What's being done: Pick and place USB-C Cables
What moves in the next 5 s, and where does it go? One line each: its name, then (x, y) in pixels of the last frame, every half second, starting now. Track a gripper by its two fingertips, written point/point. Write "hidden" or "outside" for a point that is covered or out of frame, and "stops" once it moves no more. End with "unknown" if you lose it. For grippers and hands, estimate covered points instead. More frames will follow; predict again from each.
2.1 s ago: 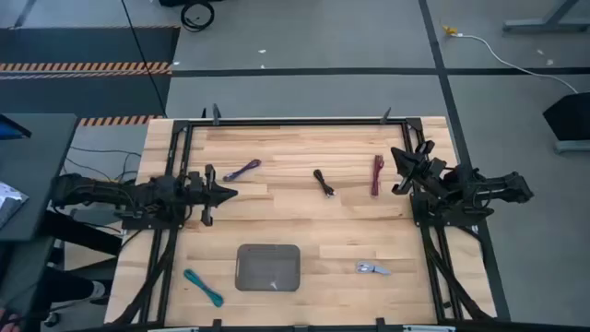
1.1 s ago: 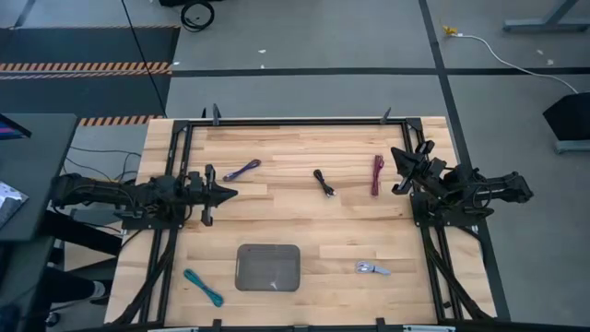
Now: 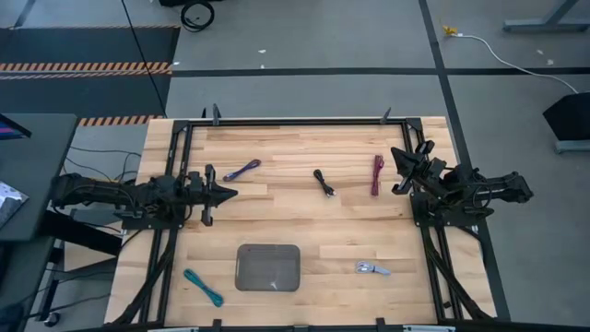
robot's left gripper: (238, 193)/(238, 193) (238, 193)/(238, 193) (238, 193)/(238, 193) (238, 193)/(238, 193) (238, 193)/(238, 193) (237, 192)/(237, 192) (237, 192)/(237, 192) (227, 186)/(226, 189) (234, 166)/(237, 177) (244, 163)/(249, 175) (247, 164)/(253, 176)

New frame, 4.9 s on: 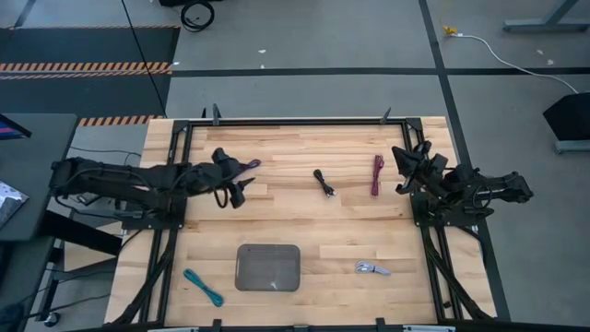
blue coiled cable: (242, 170) (242, 170) (242, 170) (242, 170) (257, 169) (267, 224) (270, 253) (269, 259) stops
robot's left gripper: (250, 166)/(255, 178) (243, 163)/(248, 172) (231, 169)/(239, 179) (228, 174)/(233, 181) (238, 171)/(239, 172) (255, 230)/(255, 232) (253, 260)/(253, 262) (257, 259)/(257, 264) (258, 258)/(259, 265) (248, 270)/(249, 277) (220, 287)/(220, 293)
robot's right gripper: (393, 147)/(394, 147) (390, 149)/(391, 149) (386, 152)/(386, 151) (381, 156)/(382, 156) (379, 160)/(379, 159) (381, 160)/(381, 160) (381, 160)/(381, 159) (380, 162)/(380, 162) stops

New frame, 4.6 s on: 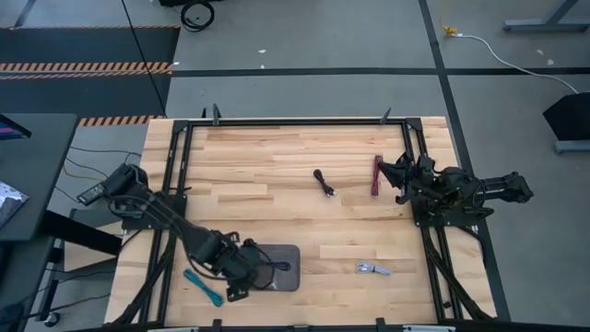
blue coiled cable: (267, 263) (267, 263) (267, 263) (267, 263) (267, 263) (271, 262) (286, 258) (287, 257) hidden hidden hidden
teal coiled cable: (204, 288) (204, 288) (204, 288) (204, 288) (204, 288) hidden hidden (283, 254) hidden hidden hidden
grey plastic tray: (268, 267) (268, 267) (268, 267) (268, 267) (268, 267) (272, 267) (288, 264) stops
robot's left gripper: (243, 270)/(244, 277) (213, 291)/(212, 297) (203, 281)/(200, 292) (208, 282)/(204, 295) (205, 286)/(205, 289) (224, 280)/(223, 282) (253, 263)/(254, 265) (286, 251)/(287, 253) (290, 258)/(291, 260) (284, 250)/(287, 262) (291, 233)/(295, 248)
robot's right gripper: (378, 164)/(378, 163) (378, 164)/(378, 163) (378, 164)/(378, 164) (378, 166)/(378, 166) (377, 167)/(377, 167) (377, 168)/(377, 167) (376, 174)/(375, 173) (374, 175)/(374, 174) stops

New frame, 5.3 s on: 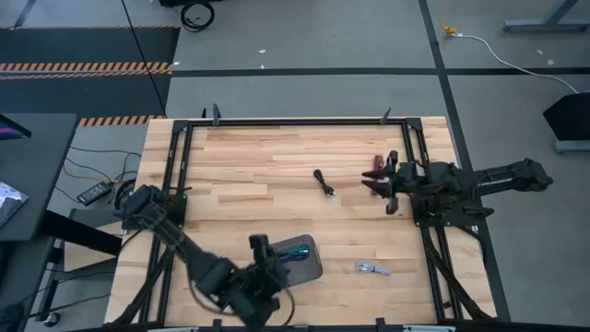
maroon coiled cable: (377, 175) (377, 175) (377, 175) (377, 175) (377, 175) hidden (336, 200) (318, 228) (300, 255) (292, 264) (291, 266)
robot's left gripper: (287, 253)/(290, 269) (298, 298)/(295, 315) (320, 265)/(319, 276) (324, 262)/(321, 272) (325, 265)/(322, 274) (331, 253)/(329, 262) (307, 291)/(306, 296) (281, 258)/(282, 260) (287, 225)/(288, 227) (282, 199)/(283, 200) (287, 186)/(287, 187)
robot's right gripper: (361, 181)/(361, 174) (361, 174)/(368, 165) (372, 181)/(380, 173) (370, 185)/(379, 179) (371, 188)/(378, 184) (371, 177)/(372, 176) (341, 212)/(341, 212) (311, 243)/(311, 243) (309, 251)/(309, 250) (308, 253)/(304, 245) (324, 238)/(319, 228)

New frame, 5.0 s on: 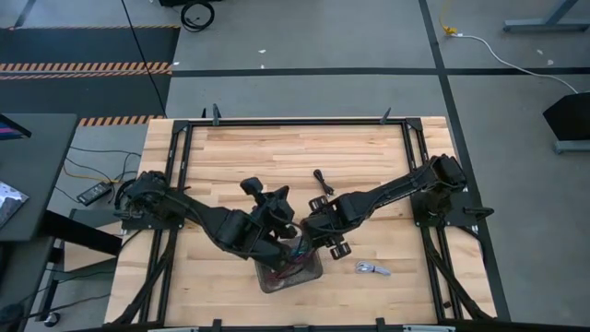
white coiled cable: (372, 268) (372, 268) (372, 268) hidden hidden hidden hidden hidden hidden (313, 272) (304, 272)
robot's left gripper: (287, 186)/(287, 187) (296, 200)/(297, 201) (272, 238)/(272, 239) outside outside (272, 265)/(272, 266) (265, 246)/(264, 247) stops
robot's right gripper: (324, 238)/(319, 228) (346, 230)/(344, 219) (355, 240)/(353, 229) (363, 266)/(363, 254) (366, 266)/(365, 254) (379, 269)/(379, 258) (370, 277)/(371, 266) (372, 271)/(374, 260) (367, 264)/(367, 262) (325, 271)/(325, 269) (296, 273)/(296, 272)

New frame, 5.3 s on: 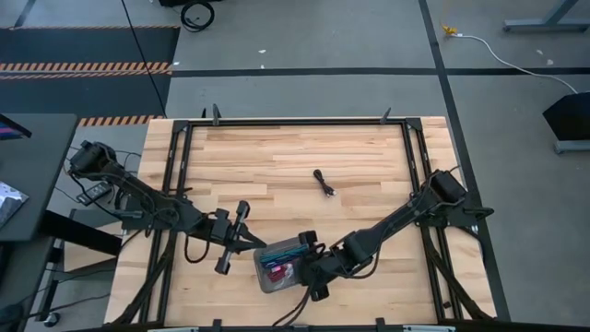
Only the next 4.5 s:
black coiled cable: (324, 183) (324, 183) hidden (324, 183) hidden hidden hidden hidden (303, 219) (300, 259)
robot's right gripper: (296, 272)/(294, 266) (292, 257)/(292, 240) (302, 196)/(307, 184) (321, 180)/(328, 172) (321, 187)/(328, 179) (320, 187)/(329, 178) (322, 190)/(328, 182) (321, 191)/(322, 189) (300, 223)/(300, 220) (297, 268)/(296, 265)

